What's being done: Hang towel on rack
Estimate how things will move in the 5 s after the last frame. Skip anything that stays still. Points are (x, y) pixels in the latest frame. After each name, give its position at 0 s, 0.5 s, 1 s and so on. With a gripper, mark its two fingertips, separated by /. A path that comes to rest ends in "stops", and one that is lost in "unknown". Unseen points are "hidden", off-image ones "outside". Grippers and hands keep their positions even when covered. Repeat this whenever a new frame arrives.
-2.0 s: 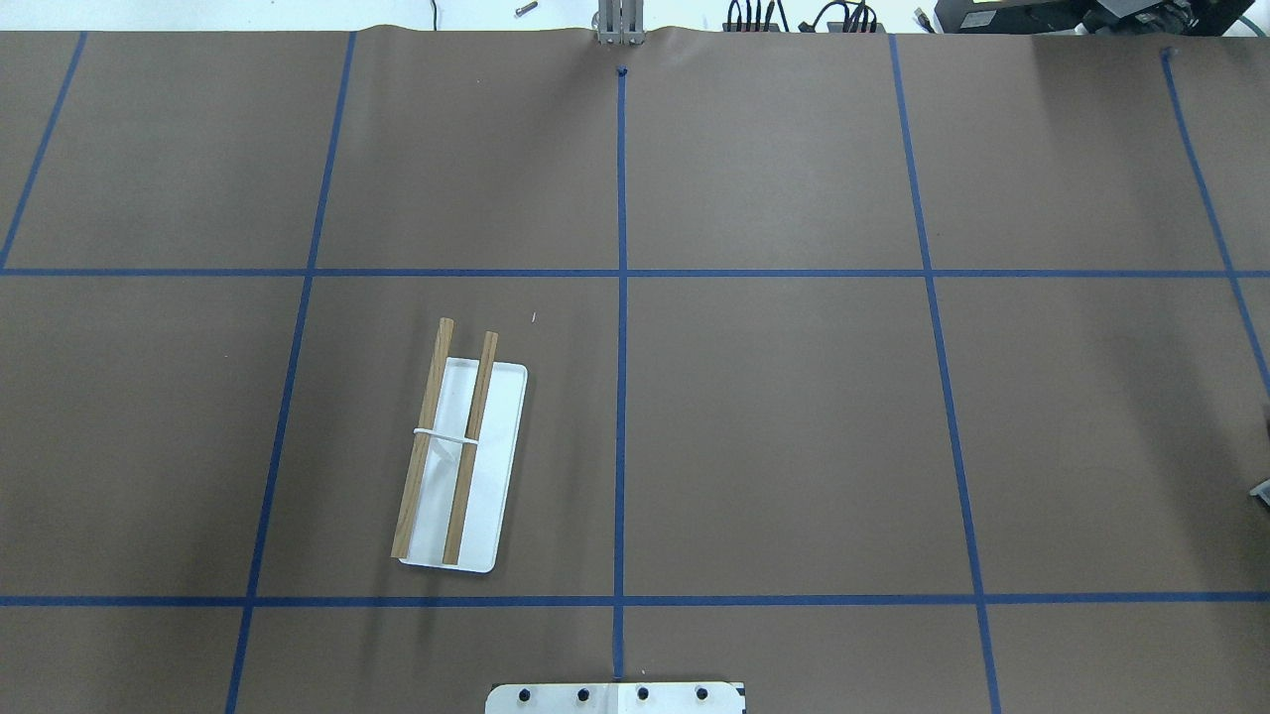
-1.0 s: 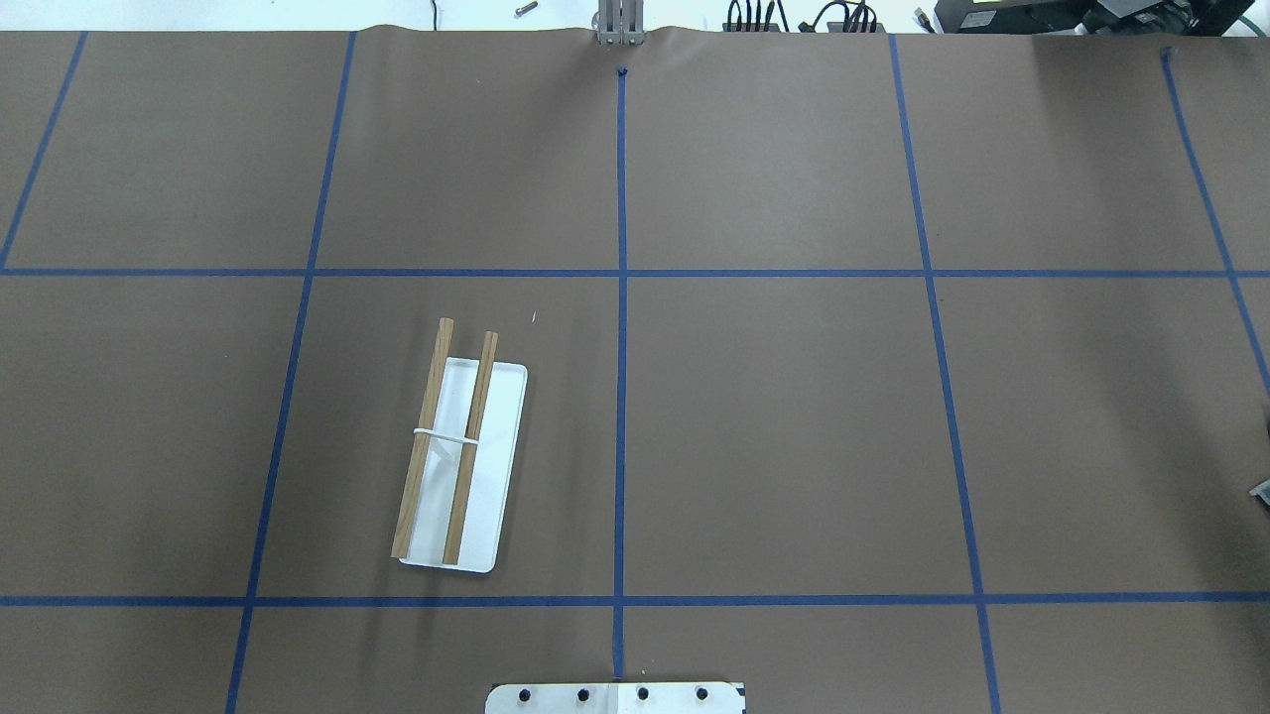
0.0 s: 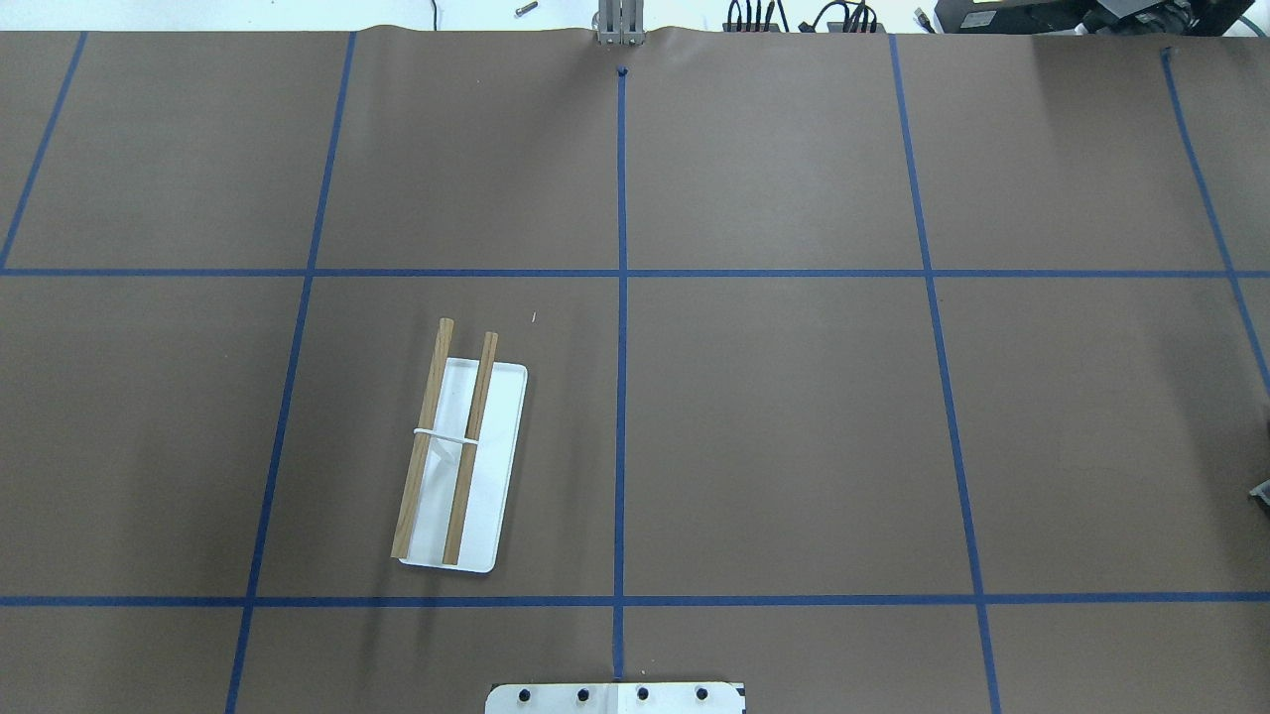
grey and blue towel: (1264, 490) (1264, 490) (1264, 490) (1264, 490) (1264, 489) (1264, 481) (1250, 426) (1220, 267) (1138, 157) (1022, 139) (861, 153)
robot's left gripper: outside outside outside outside outside outside outside outside outside outside (81, 107)/(155, 76)
robot's right gripper: outside outside outside outside outside outside outside (1241, 276)/(1244, 275) (1138, 156)/(1140, 154) (1037, 129)/(1038, 127) (879, 128)/(882, 125)

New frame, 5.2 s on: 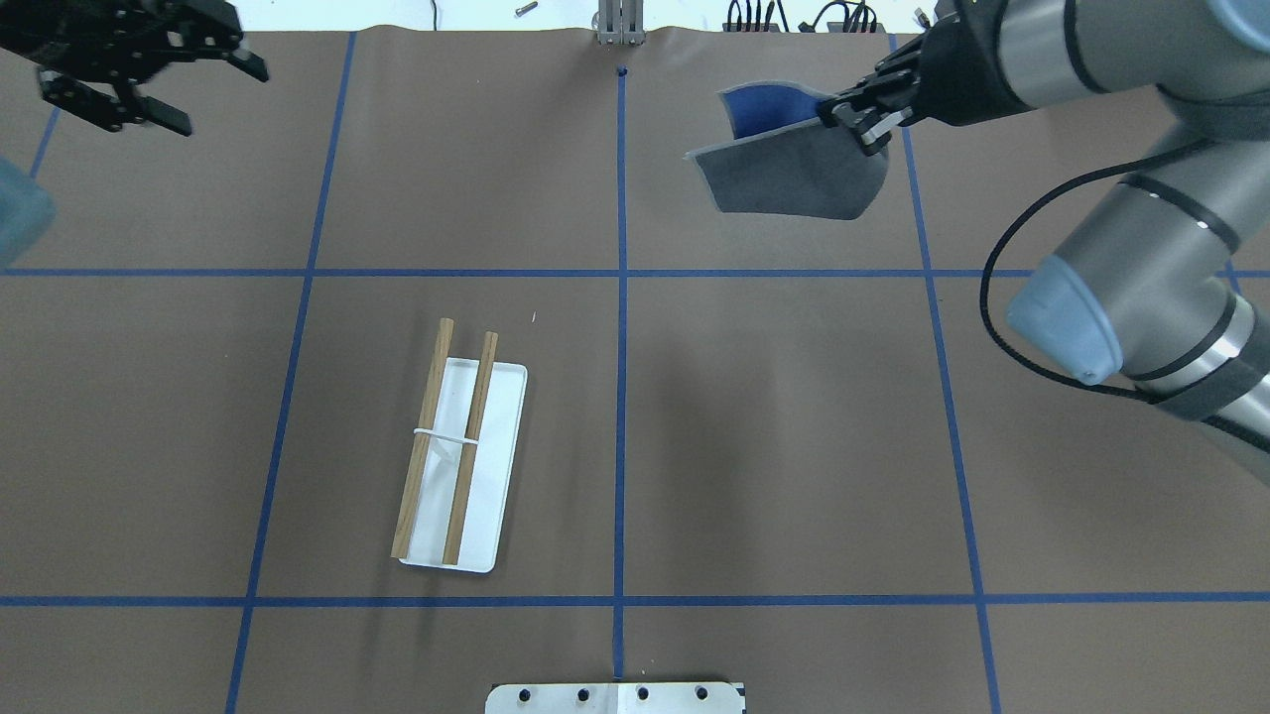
grey and blue towel: (792, 159) (672, 152) (603, 175) (570, 196) (562, 202) (567, 200) (575, 204) (575, 202) (575, 227) (535, 228) (506, 251)
robot's left gripper: (188, 123)/(260, 76) (404, 169)/(463, 97) (466, 171)/(512, 87) (476, 170)/(520, 84) (490, 196)/(535, 112) (499, 194)/(538, 122) (525, 161)/(527, 159) (527, 159)/(527, 158) (527, 156)/(528, 154) (520, 140)/(520, 139) (514, 168)/(514, 167)
robot's right gripper: (817, 129)/(819, 126) (694, 116)/(697, 113) (626, 137)/(630, 134) (593, 167)/(596, 164) (590, 166)/(594, 163) (592, 167)/(596, 164) (595, 169)/(599, 166) (596, 166)/(599, 163) (587, 172)/(608, 161) (598, 193)/(679, 172) (755, 155)/(835, 149)

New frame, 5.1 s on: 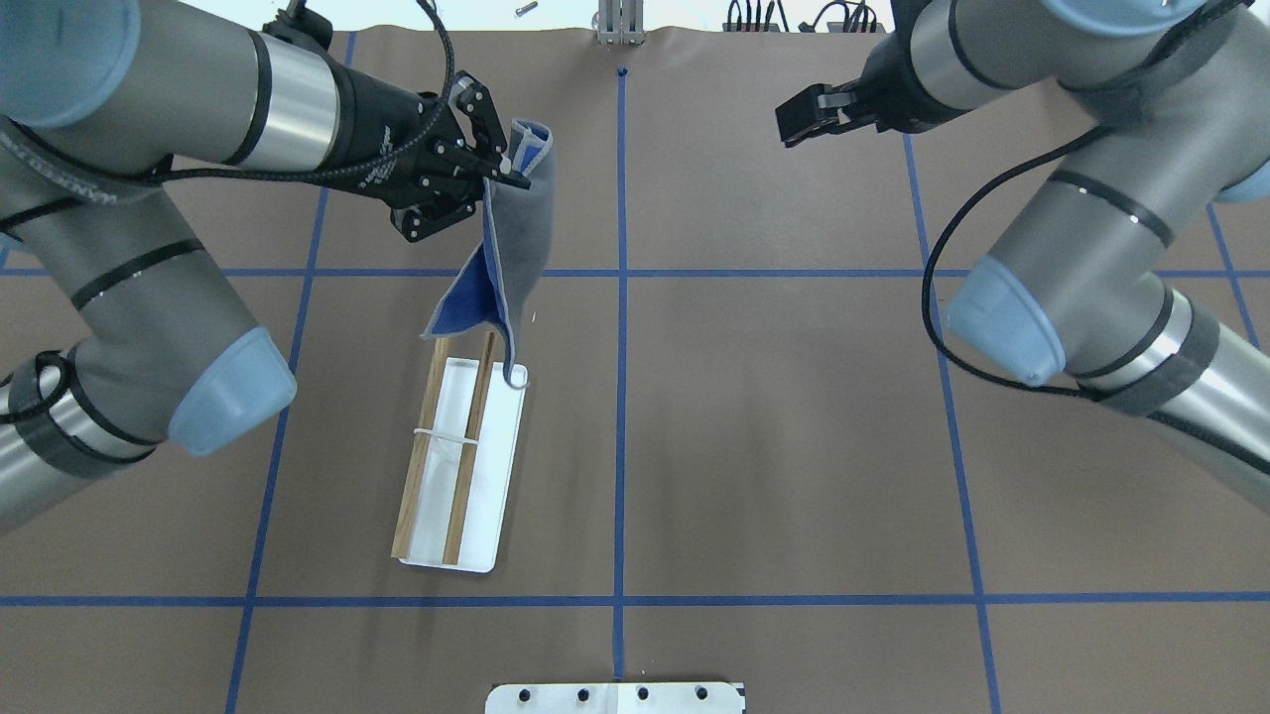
grey and blue towel: (502, 254) (518, 349) (513, 417) (460, 426) (451, 420) (447, 413) (456, 416) stops
robot's left gripper: (521, 187)/(522, 185) (589, 320)/(589, 319) (493, 367)/(494, 366) (405, 356)/(405, 355) (361, 348)/(362, 348) (356, 353)/(369, 338) (304, 342)/(352, 299) (141, 263)/(212, 251) outside outside outside
robot's right gripper: (779, 149)/(858, 142) (932, 109)/(1003, 94) (1021, 100)/(1088, 88) (1073, 109)/(1139, 95) (1105, 117)/(1171, 101) (1115, 119)/(1180, 103) (1122, 124)/(1187, 109) (1187, 197)/(1252, 185) (1251, 274)/outside (1268, 288)/outside (1268, 287)/outside

